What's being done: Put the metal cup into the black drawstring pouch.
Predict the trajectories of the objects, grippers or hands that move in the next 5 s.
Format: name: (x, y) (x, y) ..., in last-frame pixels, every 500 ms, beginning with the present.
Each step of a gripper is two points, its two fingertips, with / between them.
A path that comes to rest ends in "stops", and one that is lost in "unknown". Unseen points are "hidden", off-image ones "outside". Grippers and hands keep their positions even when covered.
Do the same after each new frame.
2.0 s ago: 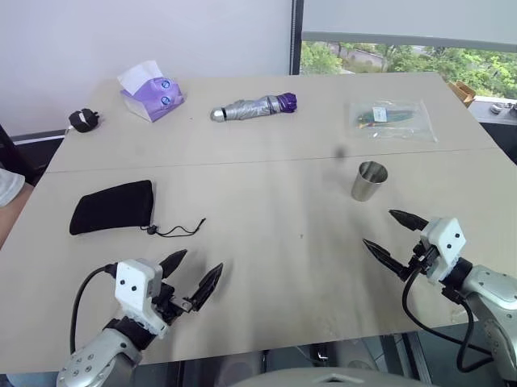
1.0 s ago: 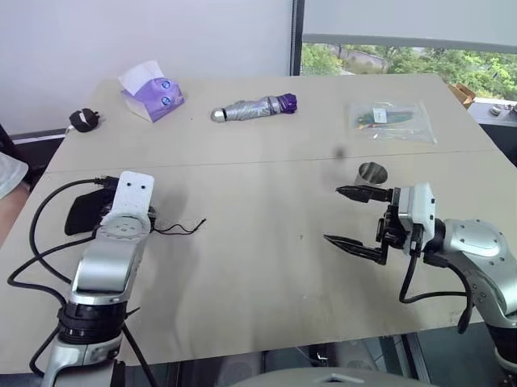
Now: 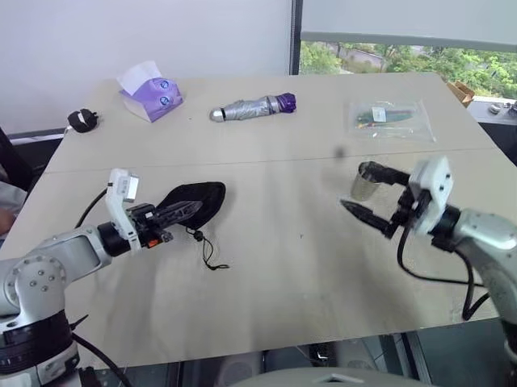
black drawstring pouch: (188, 206) (212, 205) (213, 207) (229, 195) (218, 198) (207, 202) (207, 202) (206, 201) (212, 191) (219, 182) (222, 173)
metal cup: (369, 181) (369, 181) (376, 180) (289, 173) (261, 192) (238, 206) hidden hidden hidden hidden (230, 177)
left gripper: (199, 202)/(203, 204) (221, 200)/(225, 202) (220, 202)/(224, 205) (239, 186)/(243, 189) (238, 184)/(242, 187) (238, 186)/(242, 188) (238, 188)/(243, 191) (241, 187)/(245, 190) (232, 176)/(236, 180) (223, 166)/(227, 169) (214, 156)/(218, 158)
right gripper: (363, 166)/(340, 201) (371, 165)/(372, 170) (380, 169)/(382, 174) (302, 164)/(301, 168) (269, 182)/(268, 188) (242, 197)/(240, 202) (230, 200)/(229, 205) (224, 200)/(222, 208) (232, 195)/(225, 209) (241, 191)/(228, 210) (244, 195)/(229, 222)

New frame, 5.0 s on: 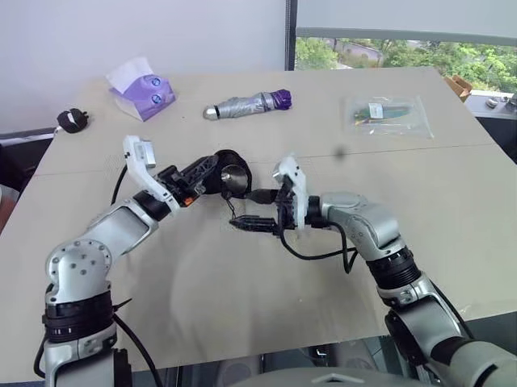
black drawstring pouch: (222, 173) (221, 169) (222, 168) (228, 179) (239, 197) (239, 197) (238, 179) (236, 147) (226, 140) (227, 162) (260, 160)
left gripper: (214, 156)/(218, 158) (211, 148)/(215, 151) (205, 146)/(209, 149) (206, 141)/(220, 144) (217, 153)/(241, 162) (230, 202)/(246, 219) (241, 164)/(247, 169) (234, 131)/(241, 136) (223, 122)/(230, 128) (208, 143)/(219, 147) (279, 125)/(297, 143)
right gripper: (244, 195)/(229, 222) (224, 200)/(205, 224) (239, 189)/(232, 200) (273, 158)/(272, 162) (294, 156)/(291, 168) (317, 196)/(307, 227) (304, 193)/(289, 219) (271, 163)/(246, 181) (253, 161)/(245, 166) (291, 126)/(288, 131) (284, 94)/(282, 99)

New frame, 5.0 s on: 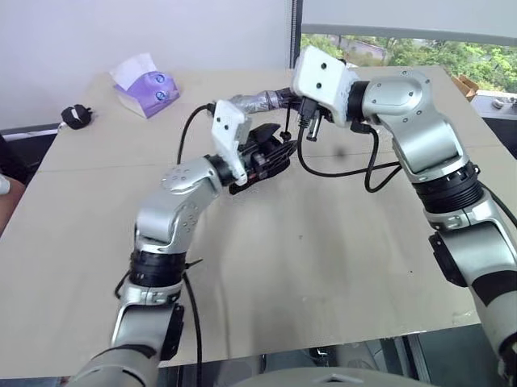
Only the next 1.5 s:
left gripper: (279, 125)/(297, 143) (296, 131)/(302, 135) (279, 131)/(285, 135) (239, 156)/(259, 168)
right gripper: (284, 94)/(282, 99) (283, 83)/(282, 88) (361, 85)/(359, 90) (410, 174)/(386, 198)

